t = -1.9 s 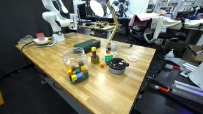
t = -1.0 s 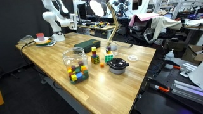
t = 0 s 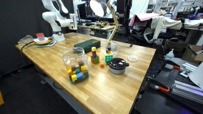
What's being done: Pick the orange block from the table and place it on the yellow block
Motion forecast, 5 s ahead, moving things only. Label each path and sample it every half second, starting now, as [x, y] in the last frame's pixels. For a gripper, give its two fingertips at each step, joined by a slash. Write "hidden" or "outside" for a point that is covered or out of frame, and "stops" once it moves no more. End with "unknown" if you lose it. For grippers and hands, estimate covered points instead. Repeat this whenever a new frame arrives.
gripper: [126, 18]/[122, 22] [113, 32]/[109, 38] [112, 33]/[108, 38] [106, 36]/[103, 42] [103, 45]/[100, 52] [101, 46]/[99, 53] [102, 52]/[100, 60] [99, 58]/[97, 64] [100, 57]/[97, 64] [101, 58]/[99, 64] [102, 59]/[100, 65]

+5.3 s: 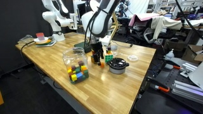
orange block: [102, 65] [102, 65] [102, 65] [102, 65] [101, 63] [101, 56] [102, 50] [103, 44] [102, 44] [98, 44] [95, 44]
gripper: [102, 59]/[100, 65] [103, 60]/[100, 66] [102, 62]/[100, 67] [102, 64]/[101, 66] [101, 63]/[100, 65] [101, 57]/[100, 59] [103, 46]/[101, 48] [103, 43]/[101, 45] [103, 43]/[100, 45] [97, 42]/[95, 44] [94, 43]/[91, 44]

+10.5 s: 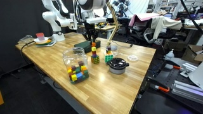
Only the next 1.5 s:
gripper: [94, 44]/[92, 45] [95, 45]/[92, 46] [96, 45]/[90, 46] [95, 39]/[87, 41]

